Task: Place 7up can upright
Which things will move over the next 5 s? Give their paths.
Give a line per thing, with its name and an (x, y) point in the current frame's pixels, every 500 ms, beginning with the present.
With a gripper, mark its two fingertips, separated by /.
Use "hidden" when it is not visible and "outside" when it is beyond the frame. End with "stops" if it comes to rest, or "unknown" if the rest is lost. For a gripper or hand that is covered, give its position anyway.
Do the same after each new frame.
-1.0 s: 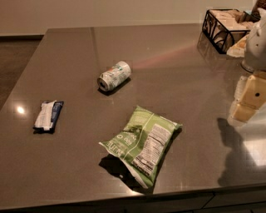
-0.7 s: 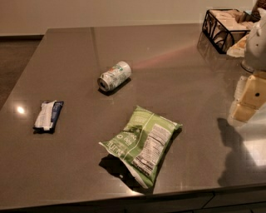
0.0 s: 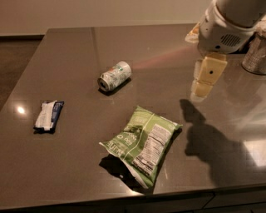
silver 7up can: (114, 77) (114, 77) (114, 77) (114, 77) (114, 77) (114, 77) (114, 77) (115, 77) (115, 77) (113, 74) (118, 67)
robot gripper: (197, 99)/(187, 39) (174, 84)/(159, 31) (158, 79)/(138, 32) (148, 83)/(123, 39) (140, 86)/(109, 47) (134, 89)/(102, 55) (133, 92)/(100, 62) (128, 94)/(100, 67) (118, 90)/(103, 73) (114, 86)/(103, 70) (115, 77)/(107, 62)

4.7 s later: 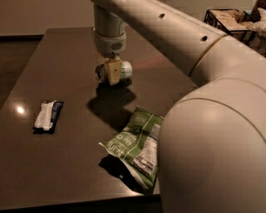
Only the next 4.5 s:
silver 7up can: (113, 72) (120, 64) (123, 60) (126, 58) (129, 57) (133, 55) (139, 55) (143, 56) (146, 60) (146, 63)
robot gripper: (113, 84)/(104, 68) (116, 74)/(108, 59) (116, 67)/(112, 53) (116, 62)/(115, 48) (118, 58)/(120, 45) (123, 54)/(126, 43) (129, 52)/(133, 42) (134, 54)/(138, 44) (137, 57)/(140, 47) (138, 61)/(141, 50)

